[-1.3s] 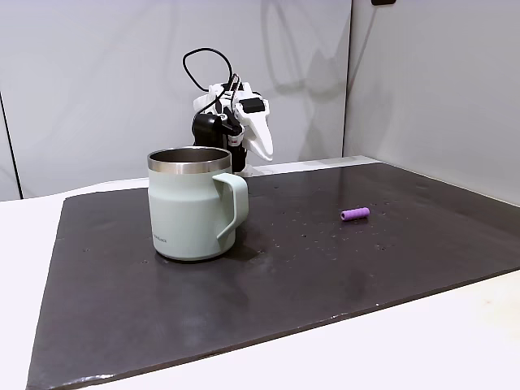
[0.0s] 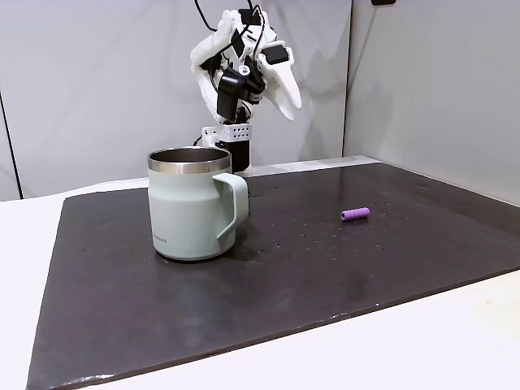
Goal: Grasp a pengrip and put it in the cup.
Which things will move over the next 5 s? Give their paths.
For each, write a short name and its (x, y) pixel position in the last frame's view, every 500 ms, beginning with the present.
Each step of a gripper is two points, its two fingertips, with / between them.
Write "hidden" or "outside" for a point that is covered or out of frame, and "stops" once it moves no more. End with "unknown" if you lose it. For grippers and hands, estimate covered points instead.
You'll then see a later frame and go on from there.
purple pen grip: (355, 214) (355, 214) (355, 214) (356, 214) (356, 215) (354, 190) (347, 128) (330, 79) (271, 87) (213, 94) (178, 98)
white robot gripper: (298, 108)/(292, 120) (324, 111)/(316, 117) (347, 158)/(336, 157) (351, 182)/(339, 178) (356, 207)/(342, 200) (355, 196)/(342, 189) (348, 131)/(338, 128) (330, 80)/(324, 81) (270, 88)/(268, 87) (211, 95)/(212, 93) (175, 100)/(178, 97)

